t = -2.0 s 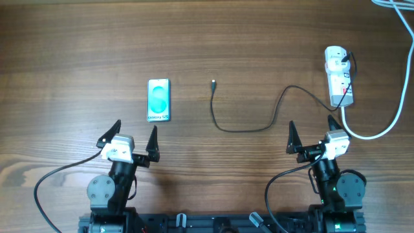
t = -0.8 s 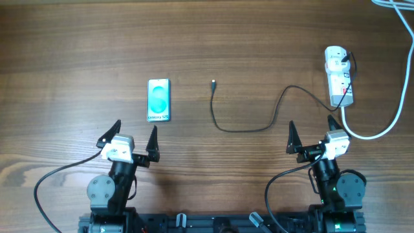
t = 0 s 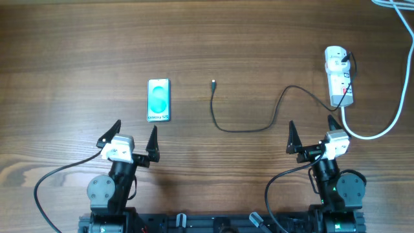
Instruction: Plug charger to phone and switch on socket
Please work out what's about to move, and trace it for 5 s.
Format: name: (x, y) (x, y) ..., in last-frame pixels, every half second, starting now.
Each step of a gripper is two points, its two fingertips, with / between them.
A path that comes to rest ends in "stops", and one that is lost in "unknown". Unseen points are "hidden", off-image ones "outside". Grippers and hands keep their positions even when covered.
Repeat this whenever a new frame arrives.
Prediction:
robot's left gripper: (120, 121)/(155, 126) (120, 121)/(155, 126) (120, 118)/(155, 125) (124, 119)/(157, 125) (121, 88)/(156, 94) (119, 55)/(154, 55) (129, 60)/(160, 58) (141, 80)/(168, 78) (141, 89)/(169, 87) (146, 101)/(172, 98) (146, 100)/(171, 98)

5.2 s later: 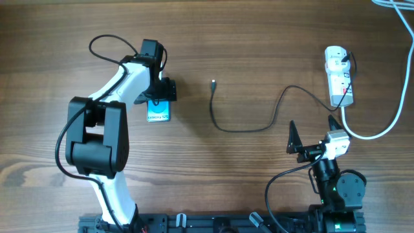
blue-screen Galaxy phone: (158, 100) (160, 100) (162, 99) (177, 97) (191, 90) (198, 83) (204, 77) (206, 76) (206, 76) (205, 75) (193, 81)
robot's left gripper: (148, 100)/(172, 98) (152, 99)/(172, 98) (153, 98)/(172, 97) (166, 96)/(184, 90) (190, 95)/(202, 82) (199, 90)/(204, 70) (204, 87)/(206, 65) (204, 87)/(206, 64) (204, 87)/(206, 64) (204, 83)/(206, 61) (191, 84)/(198, 66)

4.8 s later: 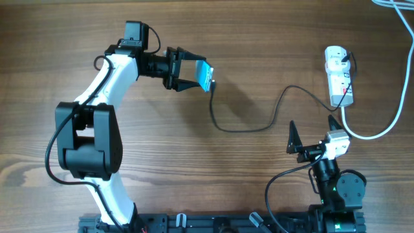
blue-screen Galaxy phone: (204, 74) (177, 91) (158, 95) (174, 91) (186, 88) (200, 90) (215, 94) (223, 96) (224, 96) (225, 95) (229, 89)
robot's left gripper: (200, 82)/(204, 61) (171, 96)/(182, 81) (149, 98)/(163, 85) (164, 92)/(179, 79) (177, 88)/(192, 75) (184, 89)/(197, 74) (202, 96)/(216, 80) (216, 98)/(231, 83) (217, 98)/(232, 84) (215, 102)/(237, 79) (200, 92)/(222, 70)
robot's right gripper: (292, 121)/(328, 116) (292, 121)/(328, 116) (292, 121)/(328, 116) (271, 132)/(294, 123) (258, 101)/(273, 98) (240, 95)/(253, 100) (220, 95)/(233, 100) (226, 95)/(234, 99) (227, 93)/(230, 95) (226, 94)/(227, 94) (232, 90)/(233, 91)

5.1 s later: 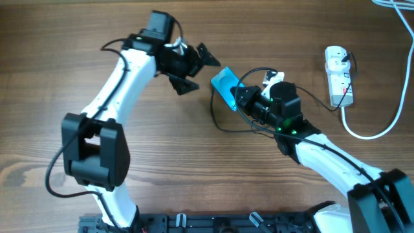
blue-screen Galaxy phone: (230, 89) (232, 66) (232, 63) (227, 63) (224, 60) (218, 59) (203, 60) (156, 60) (150, 61) (161, 62) (162, 62)
robot's left gripper: (199, 87)/(220, 65) (208, 67)/(216, 47) (221, 65)/(230, 47) (221, 59)/(226, 49) (221, 57)/(225, 50) (222, 53)/(222, 53) (210, 56)/(210, 56) (147, 55)/(147, 55) (146, 57)/(146, 57) (157, 58)/(157, 58) (159, 58)/(159, 58)
robot's right gripper: (233, 89)/(233, 90) (242, 62)/(242, 63) (236, 63)/(236, 64) (231, 67)/(231, 68) (225, 62)/(225, 63) (225, 61)/(225, 62) (224, 68)/(223, 77) (227, 92)/(236, 100) (230, 62)/(246, 63) (214, 70)/(229, 71) (210, 84)/(218, 84)

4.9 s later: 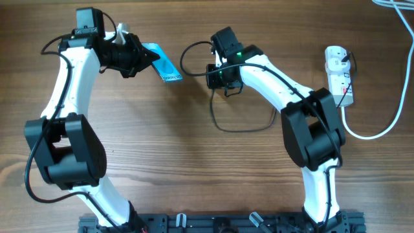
blue-screen Galaxy phone: (162, 62) (162, 62) (162, 62) (162, 63) (162, 64) (162, 64) (167, 60) (173, 56) (178, 50) (184, 51) (183, 45)
black charger cable: (279, 104) (281, 105) (288, 110) (287, 113) (287, 115) (285, 115) (278, 116) (271, 116) (263, 116) (262, 114) (262, 111)
robot's left gripper: (158, 58)/(159, 58) (159, 58)/(159, 58) (159, 58)/(159, 58) (159, 58)/(159, 58) (159, 60)/(159, 60) (159, 60)/(159, 60) (159, 61)/(159, 61) (172, 51)/(172, 51) (181, 44)/(181, 44) (183, 45)/(183, 45) (182, 39)/(182, 38)
robot's right gripper: (209, 83)/(217, 83) (213, 84)/(215, 85) (232, 86)/(233, 86) (230, 96)/(230, 96) (226, 100)/(230, 100) (225, 103)/(226, 103) (216, 83)/(216, 83) (206, 102)/(206, 102) (192, 103)/(193, 103) (191, 100)/(191, 100) (195, 95)/(195, 95)

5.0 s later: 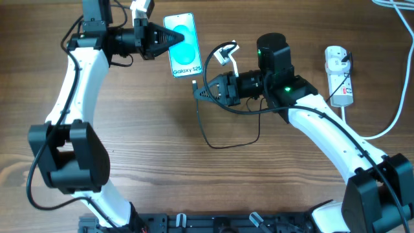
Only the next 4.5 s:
blue-screen Galaxy phone: (183, 45) (188, 43) (188, 43) (188, 43) (189, 43) (191, 42) (193, 41) (194, 43) (194, 55) (195, 67)
robot's left gripper: (182, 39)/(182, 38) (187, 36)/(187, 36) (187, 36)/(187, 36) (187, 36)/(187, 36) (191, 37)/(191, 37) (190, 35)/(190, 35) (194, 35)/(194, 35) (194, 35)/(194, 35) (194, 35)/(194, 35) (198, 52)/(199, 52)
robot's right gripper: (195, 95)/(195, 95) (194, 94)/(194, 94) (194, 94)/(194, 93) (195, 90)/(195, 90) (196, 90)/(196, 90) (197, 87)/(197, 87) (197, 86)/(197, 86) (198, 85)/(198, 85) (199, 85)/(199, 85) (203, 83)/(205, 83)

